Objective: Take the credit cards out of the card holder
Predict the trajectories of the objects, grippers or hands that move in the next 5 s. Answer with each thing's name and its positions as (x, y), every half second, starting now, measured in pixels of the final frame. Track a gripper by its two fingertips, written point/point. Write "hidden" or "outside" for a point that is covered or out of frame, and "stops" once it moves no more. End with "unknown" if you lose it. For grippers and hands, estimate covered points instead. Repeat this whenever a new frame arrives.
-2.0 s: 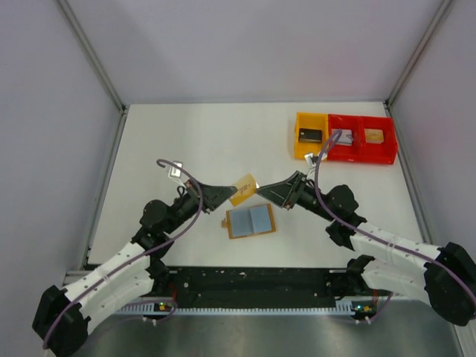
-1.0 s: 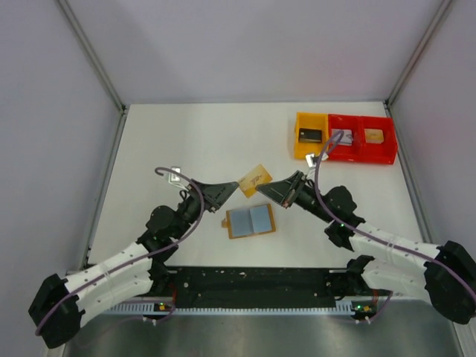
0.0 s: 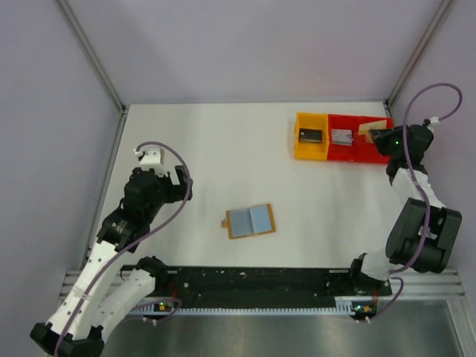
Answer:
robot's left gripper: (164, 181)/(191, 180) (162, 182)/(190, 181) (161, 182)/(188, 181) (161, 182)/(188, 181) (160, 182)/(187, 181) (175, 186)/(200, 185) (210, 209)/(230, 208) (213, 220)/(231, 219) (223, 225)/(223, 225) (223, 230)/(223, 230) (223, 230)/(223, 230)
robot's right gripper: (371, 131)/(371, 131) (382, 123)/(382, 123) (375, 130)/(375, 130) (370, 126)/(372, 132) (373, 126)/(380, 140) (347, 120)/(362, 133) (275, 184)/(293, 184) (245, 216)/(267, 207) (236, 228)/(257, 215) stops

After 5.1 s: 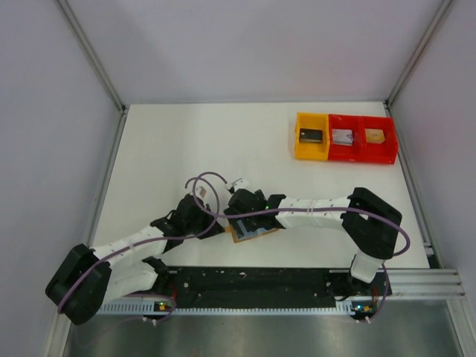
robot's right gripper: (238, 229)/(259, 216) (239, 227)/(259, 215) (254, 217)/(272, 207) (244, 221)/(264, 206) (233, 229)/(252, 212) (237, 226)/(256, 210) (248, 215)/(268, 201) (254, 211)/(274, 198) (231, 226)/(250, 209) stops

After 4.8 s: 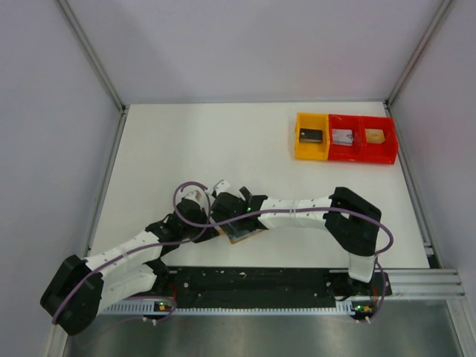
black credit card: (237, 227) (237, 227) (237, 226) (238, 225) (245, 221) (251, 217) stops
robot's left gripper: (217, 233)/(217, 233) (218, 233)/(218, 233) (218, 233)/(218, 233) (218, 233)/(218, 233) (217, 233)/(217, 233) (212, 232)/(217, 231) (229, 212)/(238, 209) (241, 217)/(246, 214) (241, 218)/(246, 215) (244, 217)/(248, 214) (245, 217)/(245, 217)
robot's right gripper: (231, 227)/(250, 210) (232, 228)/(250, 211) (232, 228)/(251, 211) (236, 224)/(255, 208) (250, 206)/(271, 191) (268, 206)/(287, 194) (260, 201)/(269, 198) (259, 207)/(260, 207) (258, 212)/(258, 212) stops

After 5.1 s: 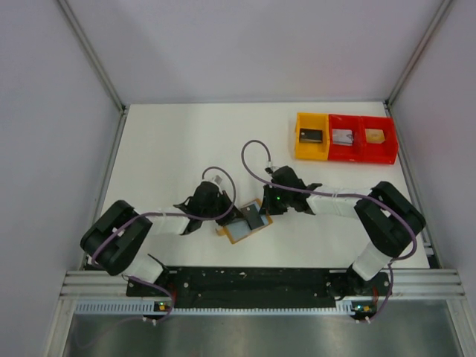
black credit card: (252, 218) (252, 219) (251, 220) (250, 221) (245, 223) (240, 225) (236, 223) (234, 222) hidden hidden (237, 210)
robot's left gripper: (245, 217)/(245, 217) (244, 218)/(244, 218) (244, 220)/(244, 220) (243, 220)/(243, 220) (239, 223)/(239, 223) (233, 227)/(233, 227) (228, 223)/(228, 223) (229, 221)/(229, 221) (228, 221)/(228, 221) (228, 222)/(228, 222) (220, 217)/(225, 210)
robot's right gripper: (260, 213)/(260, 213) (262, 213)/(262, 213) (258, 213)/(258, 213) (257, 215)/(258, 214) (259, 213)/(259, 213) (262, 211)/(262, 211) (255, 202)/(267, 201) (239, 227)/(252, 217) (237, 234)/(247, 218) (233, 230)/(237, 222) (242, 216)/(242, 216)

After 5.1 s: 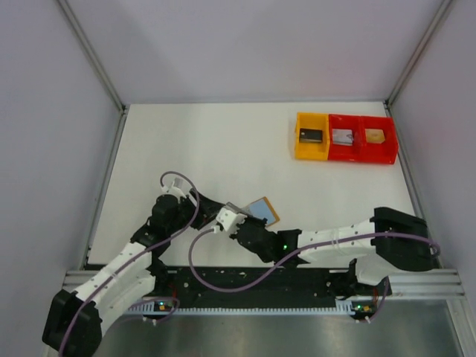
black credit card: (237, 210) (240, 205) (235, 207) (232, 209) (228, 209) (220, 198) (229, 195) (238, 192) (246, 189) (253, 179) (295, 156)
robot's left gripper: (217, 214)/(224, 205) (219, 208)/(229, 197) (223, 208)/(229, 200) (226, 205)/(228, 202) (222, 199)/(222, 199) (210, 191)/(210, 191) (227, 188)/(227, 188) (232, 186)/(232, 186) (235, 184)/(235, 184) (234, 186)/(232, 180) (203, 174)/(213, 168)
robot's right gripper: (243, 214)/(243, 213) (247, 209)/(247, 209) (241, 210)/(241, 210) (239, 213)/(239, 213) (238, 217)/(246, 205) (256, 205)/(273, 201) (248, 199)/(257, 197) (247, 196)/(251, 195) (247, 193)/(248, 192) (252, 185)/(252, 185) (299, 157)/(299, 157)

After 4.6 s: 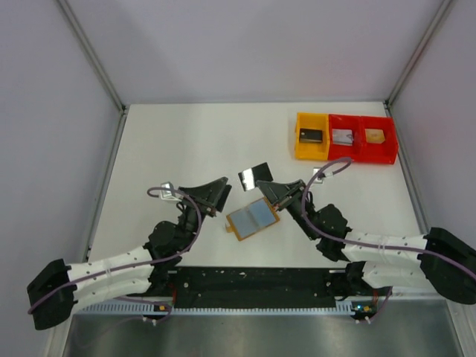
black credit card: (255, 176) (309, 149) (312, 125) (312, 125) (311, 133) stops
orange card holder with clear sleeves: (253, 219) (253, 219) (253, 219) (253, 219) (253, 219) (253, 219) (253, 219) (253, 219) (252, 217) (249, 213) (244, 209)
robot's left gripper: (229, 184)/(226, 177) (199, 177)/(214, 170) (196, 193)/(216, 188) (196, 197)/(216, 193) (196, 197)/(216, 193) (199, 200)/(218, 196) (206, 215)/(227, 211) (220, 229)/(233, 226) (225, 233)/(225, 233) stops
robot's right gripper: (258, 179)/(258, 179) (311, 151)/(311, 151) (312, 123)/(312, 123) (311, 127)/(311, 128) (307, 129)/(310, 133) (310, 124)/(324, 136) (277, 158)/(299, 158) (249, 215)/(267, 199) (238, 229)/(253, 210) (241, 228)/(255, 211) (255, 213)/(260, 207)

